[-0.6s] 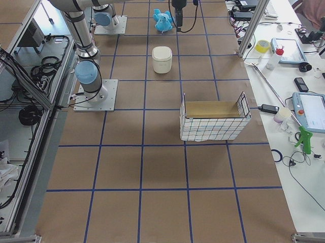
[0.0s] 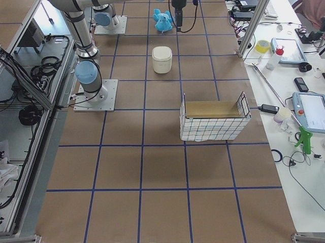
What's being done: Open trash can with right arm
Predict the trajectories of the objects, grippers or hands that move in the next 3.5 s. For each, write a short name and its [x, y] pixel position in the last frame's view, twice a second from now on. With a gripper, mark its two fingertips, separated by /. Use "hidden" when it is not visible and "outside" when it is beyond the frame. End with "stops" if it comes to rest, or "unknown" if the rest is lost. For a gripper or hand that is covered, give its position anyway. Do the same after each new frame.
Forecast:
cream trash can lid: [162, 52] [162, 52] [162, 52] [162, 52] [162, 52] [162, 52] [162, 50] [162, 45]
black robot gripper: [179, 31]/[179, 30] [175, 37]/[175, 36] [171, 43]/[171, 42] [167, 49]/[167, 48] [166, 51]/[166, 50] [166, 53]/[166, 52] [168, 48]/[168, 47] [172, 35]/[172, 34]

